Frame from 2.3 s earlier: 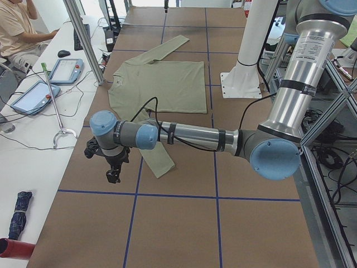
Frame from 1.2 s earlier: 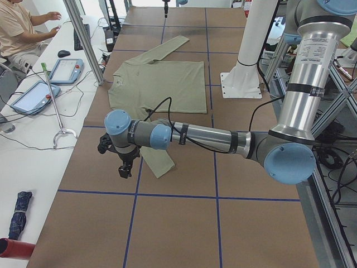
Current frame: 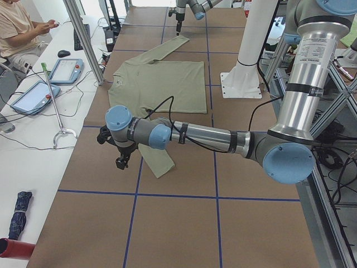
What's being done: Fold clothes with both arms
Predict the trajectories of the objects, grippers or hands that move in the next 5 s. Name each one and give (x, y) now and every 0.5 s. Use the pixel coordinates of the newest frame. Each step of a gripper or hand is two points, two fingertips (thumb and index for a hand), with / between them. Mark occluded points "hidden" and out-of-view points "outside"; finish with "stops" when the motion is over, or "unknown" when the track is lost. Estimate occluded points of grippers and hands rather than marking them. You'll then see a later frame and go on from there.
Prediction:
human hand on the left: (48, 23)/(55, 25) outside outside outside outside (20, 2)/(25, 1) (20, 1)/(24, 0) (20, 1)/(24, 0) outside outside outside
human hand on the right: (54, 21)/(59, 23) (54, 20)/(59, 23) (54, 20)/(58, 22) (54, 19)/(58, 22) (54, 19)/(59, 22) (56, 21)/(60, 24) (57, 22)/(61, 24) (57, 22)/(61, 25) (59, 23)/(62, 25) stops
robot's right gripper: (178, 37)/(180, 34) (180, 38)/(181, 35) (180, 39)/(181, 37) (181, 38)/(181, 38) (179, 37)/(180, 37) (168, 39)/(168, 39) (152, 51)/(152, 51) (141, 73)/(141, 73) (140, 84)/(140, 84) (144, 90)/(144, 90) (142, 93)/(145, 91)

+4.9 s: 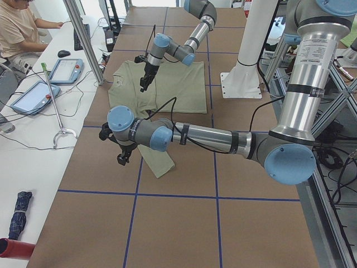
human hand on the left: outside outside outside outside outside outside outside outside outside (11, 8)/(13, 4) (14, 15)/(17, 11)
human hand on the right: (61, 23)/(64, 25) (62, 25)/(64, 27) (62, 25)/(64, 27) (62, 26)/(64, 28) (61, 26)/(63, 29) (60, 28)/(61, 31) (59, 29)/(60, 32) (56, 33)/(57, 36) (52, 37)/(53, 40) (48, 41)/(49, 44) (46, 43)/(48, 47)
robot's left gripper: (127, 161)/(137, 144) (134, 158)/(142, 142) (144, 165)/(150, 149) (152, 177)/(158, 161) (155, 181)/(160, 165) (156, 180)/(161, 165) (158, 179)/(162, 166) (159, 179)/(163, 167) (160, 171)/(160, 169) (156, 151)/(156, 151) (152, 107)/(152, 106)
robot's right gripper: (142, 92)/(144, 91) (139, 91)/(146, 87) (141, 74)/(148, 72) (143, 65)/(150, 64) (145, 53)/(152, 53) (150, 43)/(156, 42) (152, 42)/(158, 41) (152, 42)/(158, 41) (153, 41)/(159, 40) (153, 41)/(159, 40) (157, 38)/(162, 36)

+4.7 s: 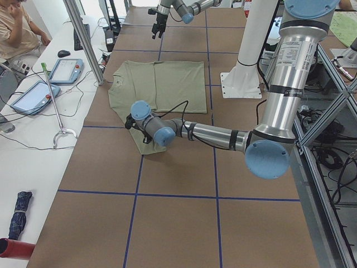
olive green long-sleeved shirt: (155, 94) (156, 91) (157, 89) stops
human hand on the left: (11, 8)/(13, 4) (15, 18)/(18, 14) (20, 28)/(23, 24) (22, 33)/(25, 29) (22, 33)/(26, 29) (22, 33)/(26, 29) (21, 32)/(25, 28) (20, 31)/(24, 27) (20, 30)/(23, 26) (20, 30)/(23, 26) outside
robot's left gripper: (153, 137)/(153, 137) (153, 92)/(154, 92) (145, 60)/(145, 59) (155, 55)/(155, 55) (159, 59)/(159, 59) (156, 58)/(156, 56) (155, 58)/(156, 46) (155, 63)/(155, 51) (160, 77)/(160, 65) (164, 84)/(165, 72) (165, 85)/(165, 73)
robot's right gripper: (154, 40)/(160, 40) (158, 36)/(162, 34) (161, 33)/(165, 31) (163, 31)/(166, 29) (164, 30)/(167, 28) (164, 30)/(168, 28) (164, 30)/(168, 28) (169, 36)/(173, 35) (180, 50)/(185, 48) (196, 60)/(201, 59) (202, 63)/(207, 61)

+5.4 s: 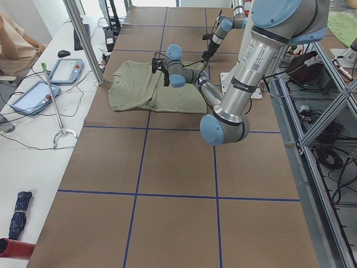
robot's left gripper: (165, 85)/(165, 73) (165, 85)/(166, 73) (165, 85)/(165, 73) (165, 85)/(165, 73) (165, 85)/(165, 73) (171, 92)/(170, 80) (190, 102)/(186, 91) (198, 112)/(194, 101) (203, 113)/(199, 104) (206, 114)/(203, 106) (206, 114)/(204, 108)

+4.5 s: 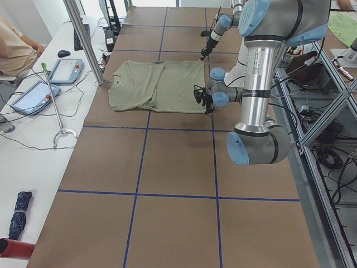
olive green long-sleeved shirt: (158, 87) (158, 87) (158, 86) (160, 86) (163, 85) (166, 84) (165, 84) (159, 84) (152, 85) (150, 86) (148, 87)
robot's left gripper: (206, 114)/(203, 106) (206, 114)/(204, 108) (206, 115)/(204, 111) (206, 111)/(205, 111) (212, 100)/(212, 100) (222, 91)/(222, 91) (211, 88)/(211, 88) (181, 92)/(181, 92) (157, 99)/(157, 98) (139, 105)/(139, 105) (131, 108)/(131, 107)
robot's right gripper: (202, 61)/(202, 61) (202, 61)/(202, 61) (202, 61)/(202, 61) (202, 61)/(202, 61) (204, 61)/(205, 60) (211, 55)/(211, 55) (201, 46)/(201, 46) (177, 49)/(177, 49) (156, 49)/(156, 49) (144, 54)/(144, 54) (139, 58)/(139, 58)

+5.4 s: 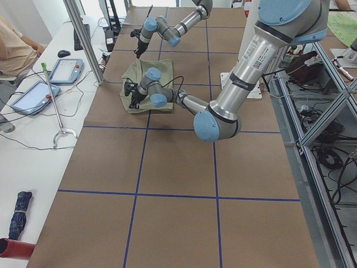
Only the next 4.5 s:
robot's left gripper: (130, 108)/(130, 108) (130, 109)/(130, 109) (130, 110)/(130, 110) (130, 111)/(130, 107) (131, 107)/(132, 100) (135, 100)/(135, 95) (137, 102)/(137, 90) stops
robot's right gripper: (138, 59)/(139, 59) (137, 60)/(138, 60) (137, 60)/(138, 60) (136, 61)/(138, 59) (136, 57)/(141, 56) (155, 55)/(160, 53) (164, 58)/(170, 57) (166, 62)/(171, 59) (167, 63)/(172, 61) (169, 63)/(171, 62)

